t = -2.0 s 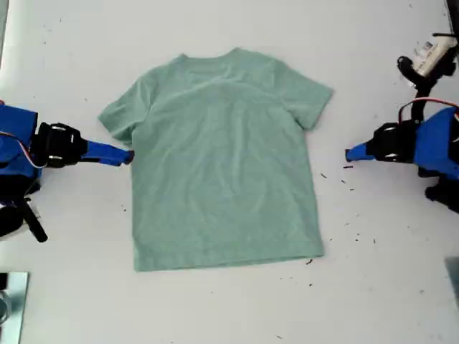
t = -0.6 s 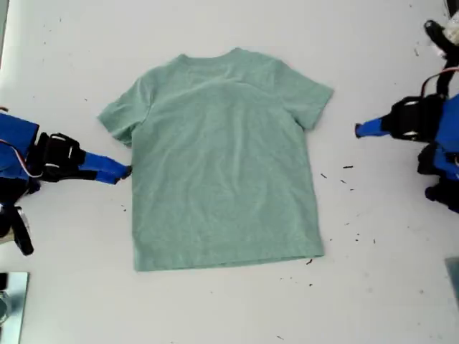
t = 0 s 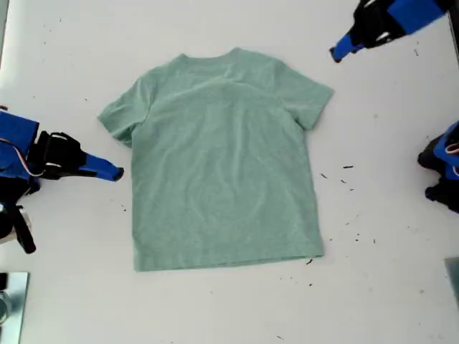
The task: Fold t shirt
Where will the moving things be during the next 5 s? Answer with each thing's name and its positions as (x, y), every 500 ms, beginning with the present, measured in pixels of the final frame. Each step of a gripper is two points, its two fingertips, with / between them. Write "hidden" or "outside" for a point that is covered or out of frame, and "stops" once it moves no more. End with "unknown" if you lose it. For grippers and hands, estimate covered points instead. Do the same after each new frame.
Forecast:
mint green t-shirt: (221, 158) (221, 158) (221, 158) (221, 158) (223, 156) (233, 149) (237, 147) (235, 150) (233, 153) stops
robot's left gripper: (119, 179)/(119, 179) (119, 180)/(119, 180) (119, 180)/(119, 180) (119, 180)/(119, 180) (119, 180)/(119, 180) (119, 180)/(119, 180) (119, 180)/(119, 180) (119, 180)/(119, 180) (120, 180)/(121, 180) (120, 178)/(120, 178) (111, 131)/(111, 131)
robot's right gripper: (350, 47)/(338, 52) (345, 78)/(322, 88) (346, 83)/(323, 92) (342, 55)/(317, 67) (328, 82)/(310, 91) (334, 74)/(332, 75) (280, 62)/(279, 63) (229, 119)/(209, 128) (284, 77)/(266, 84) (362, 127)/(359, 128) (362, 127)/(359, 128)

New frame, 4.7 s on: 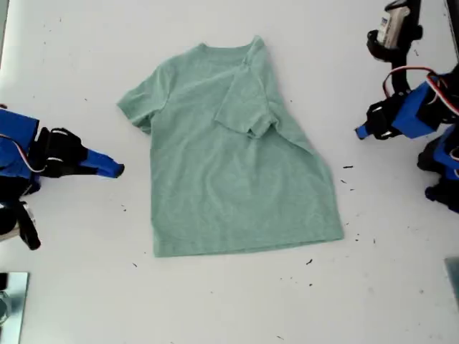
robot's left gripper: (117, 172)/(117, 172) (111, 69)/(111, 69) (107, 56)/(134, 52) (125, 114)/(150, 112) (130, 116)/(155, 114) (125, 102)/(146, 98) (139, 97)/(140, 97) (185, 80)/(185, 80) (245, 107)/(253, 108) (168, 71)/(170, 71) (123, 142)/(123, 142)

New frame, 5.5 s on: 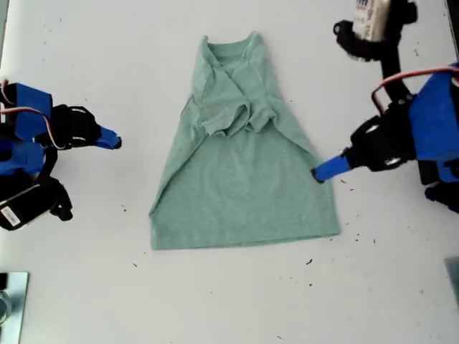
mint green t-shirt: (241, 156) (241, 156) (241, 156) (243, 157) (251, 159) (253, 161) (249, 161) (247, 161) (247, 161) (245, 161) (240, 163)
robot's left gripper: (123, 142)/(123, 142) (123, 143)/(123, 143) (123, 144)/(123, 144) (123, 145)/(123, 145) (124, 147)/(124, 147) (124, 147)/(124, 147) (124, 147)/(124, 147) (124, 147)/(124, 147) (126, 163)/(126, 163) (166, 200)/(194, 208) (173, 223)/(202, 230)
robot's right gripper: (345, 156)/(322, 167) (364, 164)/(341, 172) (356, 191)/(326, 200) (347, 198)/(340, 201) (349, 195)/(348, 196) (311, 196)/(310, 196) (282, 213)/(265, 221) (351, 158)/(349, 159) (363, 161)/(363, 161) (362, 160)/(361, 160) (359, 161)/(358, 161)

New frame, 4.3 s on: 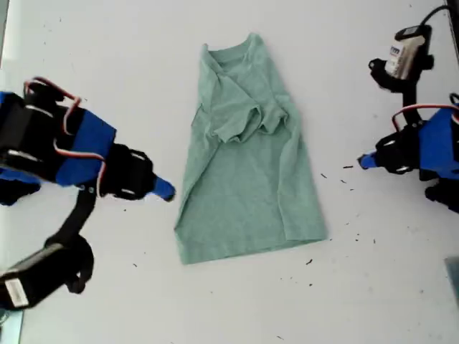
mint green t-shirt: (247, 161) (242, 162) (237, 164) (234, 165) (240, 162) (241, 158) (237, 157) stops
robot's left gripper: (152, 191)/(161, 193) (167, 211)/(196, 218) (172, 226)/(189, 228) (163, 223)/(163, 223) (236, 217)/(237, 217) (242, 214)/(260, 220) (147, 175)/(148, 175) (116, 190)/(116, 190) (153, 222)/(170, 227) (187, 240)/(215, 253) (206, 228)/(223, 234)
robot's right gripper: (363, 161)/(362, 161) (360, 159)/(360, 159) (358, 164)/(358, 164) (356, 164)/(356, 164) (357, 164)/(356, 164) (357, 165)/(356, 166) (357, 165)/(356, 165) (359, 167)/(359, 167) (317, 180)/(308, 186) (298, 205)/(270, 222) (284, 224)/(264, 235)

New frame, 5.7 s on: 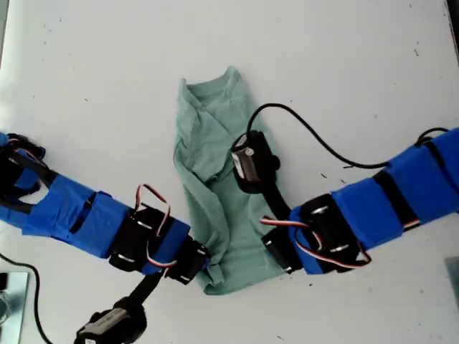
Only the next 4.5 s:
mint green t-shirt: (229, 184) (225, 153) (222, 135) (222, 135) (222, 135) (222, 135) (222, 135) (222, 135) (219, 132) (219, 131)
robot's left gripper: (201, 265)/(201, 266) (214, 230)/(214, 231) (176, 103)/(195, 99) (106, 109)/(112, 103) (120, 148)/(121, 147) (123, 154)/(123, 154) (123, 156)/(123, 156) (123, 158)/(123, 157) (123, 158)/(123, 158) (123, 167)/(127, 166)
robot's right gripper: (278, 246)/(276, 247) (255, 175)/(253, 176) (251, 63)/(225, 67) (341, 87)/(331, 86) (346, 144)/(332, 145) (341, 146)/(340, 146) (255, 206)/(254, 207) (250, 195)/(248, 196) (248, 19)/(246, 21) (334, 132)/(332, 132)

